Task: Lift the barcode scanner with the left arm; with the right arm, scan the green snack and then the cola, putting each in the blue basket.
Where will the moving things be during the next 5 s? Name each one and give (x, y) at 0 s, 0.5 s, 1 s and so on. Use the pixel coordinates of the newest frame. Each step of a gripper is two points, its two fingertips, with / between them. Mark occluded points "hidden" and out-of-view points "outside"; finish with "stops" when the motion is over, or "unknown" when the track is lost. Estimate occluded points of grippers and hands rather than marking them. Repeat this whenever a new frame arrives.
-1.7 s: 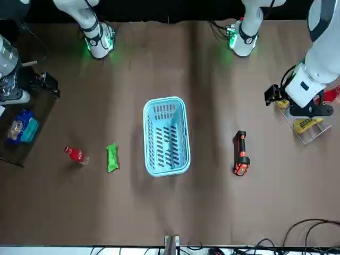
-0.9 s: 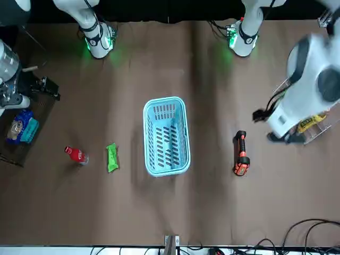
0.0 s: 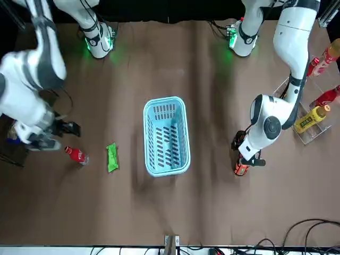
black and orange barcode scanner: (242, 154) (242, 154) (242, 154) (242, 153) (251, 150) (245, 125) (223, 109) (212, 101) (203, 94) (193, 95) (185, 94)
green snack packet: (112, 157) (112, 157) (112, 157) (112, 157) (112, 157) (112, 157) (113, 154) (123, 143) (134, 131) (159, 118) (166, 118)
left gripper: (80, 135)/(78, 126) (106, 147)/(106, 140) (112, 151)/(112, 144) (116, 154)/(116, 147) (116, 156)/(116, 150) (115, 158)/(115, 151) (115, 155)/(115, 150) (124, 146)/(124, 141) (134, 136)/(135, 131) (160, 121)/(161, 117) (167, 121)/(167, 117)
right gripper: (233, 148)/(245, 148) (235, 149)/(246, 149) (237, 149)/(245, 149) (238, 149)/(245, 149) (246, 145)/(253, 145) (241, 123)/(246, 117) (219, 107)/(223, 100) (209, 98)/(211, 92) (200, 91)/(201, 85) (190, 91)/(191, 86) (181, 91)/(183, 86)

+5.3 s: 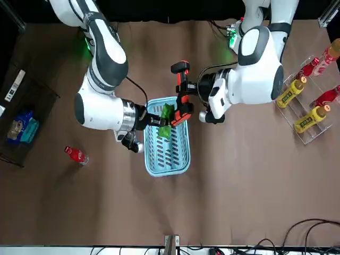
black and orange barcode scanner: (182, 94) (182, 95) (201, 109) (221, 122) (230, 127) stops
green snack packet: (166, 121) (166, 121) (166, 121) (164, 123) (164, 130) (169, 139) (169, 155) stops
left gripper: (167, 124)/(168, 120) (167, 124)/(168, 120) (168, 124)/(168, 120) (166, 126)/(166, 121) (166, 132)/(167, 126) (172, 139)/(173, 133) (170, 152)/(172, 147) (161, 148)/(172, 145) (127, 144)/(130, 139) (90, 147)/(89, 141) (75, 150)/(74, 144)
right gripper: (178, 90)/(180, 86) (178, 91)/(180, 86) (197, 106)/(200, 100) (217, 118)/(221, 113) (225, 121)/(232, 117) stops

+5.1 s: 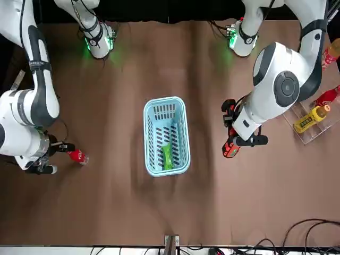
black and orange barcode scanner: (231, 129) (231, 129) (230, 129) (230, 129) (230, 129) (229, 129) (229, 129) (225, 119) (214, 108) (203, 97) (194, 88)
red cola bottle: (77, 156) (77, 156) (77, 156) (77, 156) (77, 156) (77, 154) (78, 151) (92, 123) (114, 112) (136, 103) (154, 97)
left gripper: (74, 150)/(74, 145) (75, 149)/(75, 143) (74, 154)/(74, 148) (74, 153)/(74, 147) (74, 153)/(74, 147) (73, 151)/(73, 146) (72, 150)/(73, 144) (83, 119)/(86, 114) (103, 108)/(107, 102) (124, 97)/(129, 91) (142, 90)/(148, 84)
right gripper: (225, 123)/(233, 120) (225, 123)/(233, 120) (225, 123)/(232, 120) (225, 123)/(232, 120) (224, 124)/(232, 120) (224, 124)/(232, 120) (224, 124)/(232, 120) (221, 117)/(225, 111) (211, 106)/(214, 100) (200, 95)/(203, 89) (191, 86)/(193, 80)

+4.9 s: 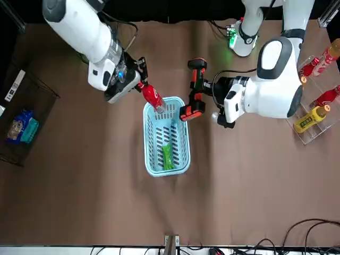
black and orange barcode scanner: (195, 89) (190, 86) (188, 87) (186, 92) (184, 95) (198, 103) (228, 118) (239, 140) (238, 152) (237, 154) (236, 154)
red cola bottle: (152, 97) (161, 98) (164, 99) (164, 99) (164, 99) (163, 100) (162, 107) (163, 127) (165, 131) stops
left gripper: (139, 89)/(146, 83) (150, 92)/(156, 85) (153, 93)/(160, 86) (152, 94)/(159, 87) (152, 94)/(159, 87) (152, 94)/(158, 88) (154, 101)/(160, 96) (159, 121)/(166, 118) (162, 125)/(169, 122) stops
right gripper: (192, 87)/(194, 81) (188, 82)/(191, 77) (186, 84)/(190, 78) (184, 88)/(188, 83) (183, 91)/(188, 86) (196, 99)/(202, 95) (222, 113)/(231, 111) (232, 138)/(242, 137) (232, 148)/(242, 148) stops

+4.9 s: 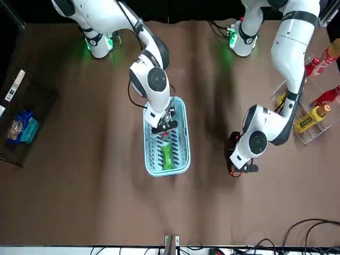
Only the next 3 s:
left gripper: (161, 124)/(168, 122) (160, 124)/(170, 122) (160, 123)/(172, 120) (135, 115)/(144, 110) (102, 122)/(105, 113) (80, 120)/(80, 109) (70, 113)/(70, 102)
right gripper: (231, 150)/(242, 150) (235, 152)/(247, 152) (250, 136)/(262, 131) (264, 97)/(278, 91) (266, 90)/(280, 84) (264, 90)/(278, 84) (262, 89)/(277, 82)

